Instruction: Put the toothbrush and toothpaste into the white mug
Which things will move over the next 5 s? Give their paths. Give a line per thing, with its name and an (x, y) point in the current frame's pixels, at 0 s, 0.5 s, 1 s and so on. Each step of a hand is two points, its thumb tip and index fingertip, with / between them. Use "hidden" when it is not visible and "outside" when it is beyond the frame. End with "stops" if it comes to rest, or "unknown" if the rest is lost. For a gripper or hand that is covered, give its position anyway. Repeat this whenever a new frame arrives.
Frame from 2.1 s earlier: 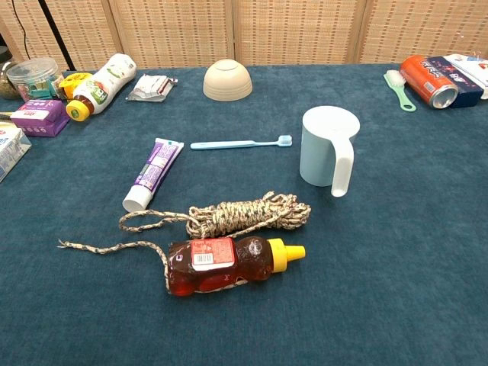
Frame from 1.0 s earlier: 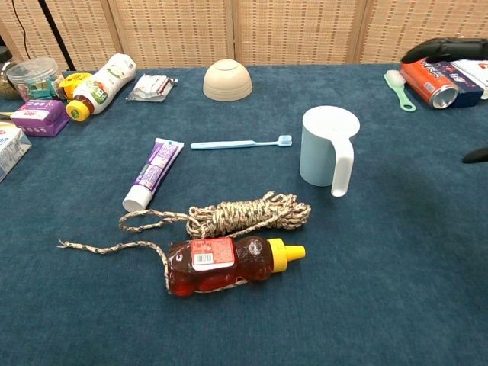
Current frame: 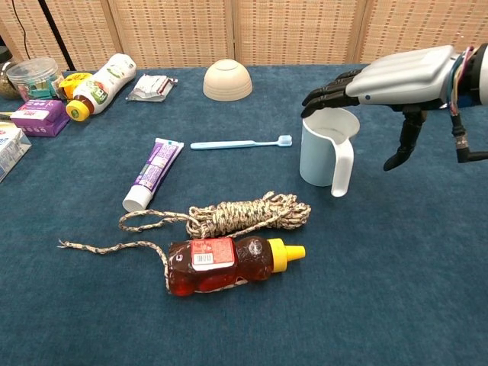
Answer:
white mug: (329, 148) (331, 149) (328, 147) (299, 146) (249, 155) (235, 161) (237, 161) (227, 159) stops
right robot hand: (385, 168)/(302, 115) (366, 157)/(300, 119) (350, 153)/(306, 137) (318, 155)/(276, 138) (267, 164)/(225, 150) (244, 171)/(210, 157) (245, 170)/(176, 142) (243, 160)/(174, 138) (250, 158)/(183, 137) (295, 131)/(227, 107) outside

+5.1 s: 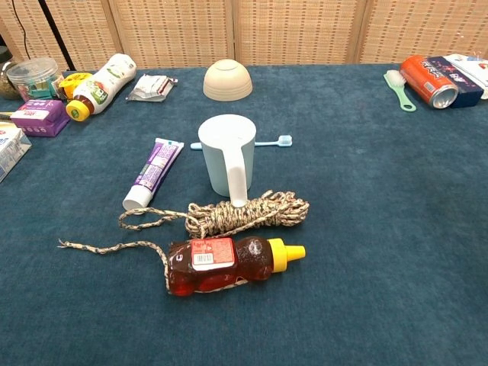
light blue toothbrush: (242, 143) (242, 143) (242, 143) (242, 143) (242, 143) (242, 143) (242, 143) (242, 144) (243, 145) (243, 146) (236, 123)
left robot hand: outside (43, 118)/(85, 40) (105, 118)/(139, 57) (185, 136)/(209, 99) (209, 150)/(228, 126) (212, 146)/(229, 133) (210, 150)/(226, 136) (209, 153)/(224, 136) (209, 155)/(224, 138) (209, 154)/(222, 138) (204, 126)/(214, 112)

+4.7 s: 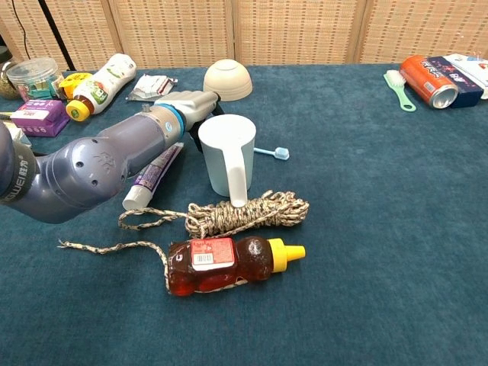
light blue toothbrush: (242, 147) (233, 108) (207, 58) (191, 34) (205, 62) (230, 105) (218, 128) (213, 132) stops
left robot hand: (208, 153)/(222, 137) (201, 108)/(208, 95) (173, 40)/(185, 35) (160, 0)/(176, 0) (187, 13)/(205, 6) (210, 33)/(267, 2) (195, 33)/(267, 0) (137, 66)/(194, 0) (34, 122)/(95, 47) (84, 164)/(144, 125) (114, 185)/(169, 163)

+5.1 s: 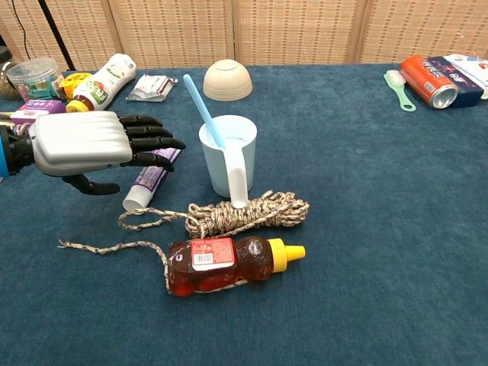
purple toothpaste tube: (153, 174) (152, 176) (149, 181) (128, 165) (127, 105) (171, 51) (228, 53) (250, 75) (250, 98) (244, 117) (239, 120)
left robot hand: (119, 188)/(172, 169) (134, 197)/(188, 182) (151, 201)/(191, 191) (140, 178)/(175, 162) (141, 112)/(176, 75) (184, 37)/(213, 11) (242, 38)/(266, 5) (265, 67)/(287, 27) (264, 91)/(284, 54) (257, 111)/(277, 71) (242, 106)/(265, 35)

